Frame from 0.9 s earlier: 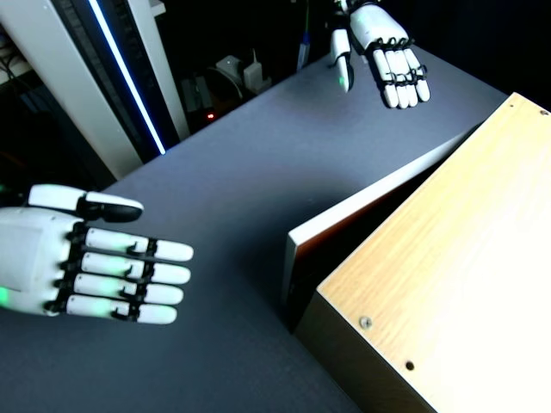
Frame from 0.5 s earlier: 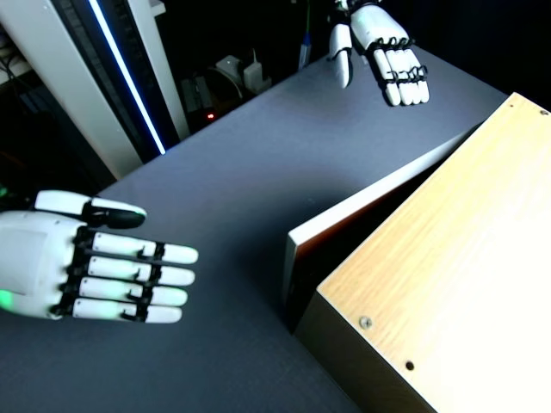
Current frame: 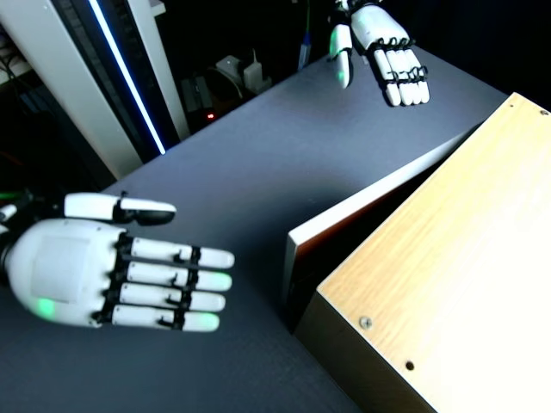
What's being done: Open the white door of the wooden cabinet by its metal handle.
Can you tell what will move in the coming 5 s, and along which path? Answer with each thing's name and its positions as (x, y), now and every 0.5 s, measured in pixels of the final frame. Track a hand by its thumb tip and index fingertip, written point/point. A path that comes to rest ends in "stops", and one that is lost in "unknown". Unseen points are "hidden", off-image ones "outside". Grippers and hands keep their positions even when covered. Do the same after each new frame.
white cabinet door with brown inner face: (362, 222) (362, 222) (362, 222) (361, 220) (355, 202) (348, 181) (346, 170) (350, 158) (354, 145) (359, 133) (368, 125)
left robot hand: (174, 211)/(232, 260) (202, 221)/(265, 277) (218, 227)/(282, 286) (229, 227)/(295, 284) (226, 205)/(295, 251) (217, 172)/(289, 203) (207, 139)/(282, 162) (211, 124)/(285, 136) (219, 114)/(291, 115) (228, 102)/(298, 92) (242, 81)/(310, 64)

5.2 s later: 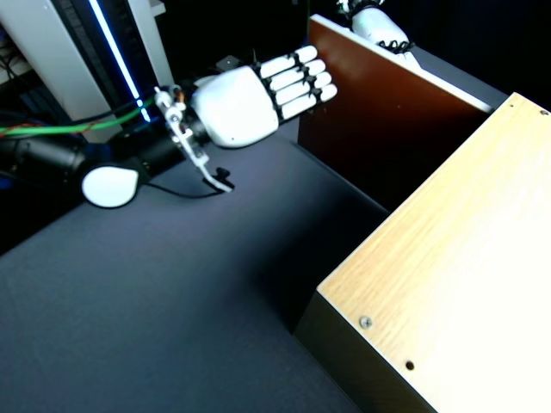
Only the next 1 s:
left robot hand: (248, 72)/(315, 52) (255, 67)/(320, 46) (244, 128)/(315, 136)

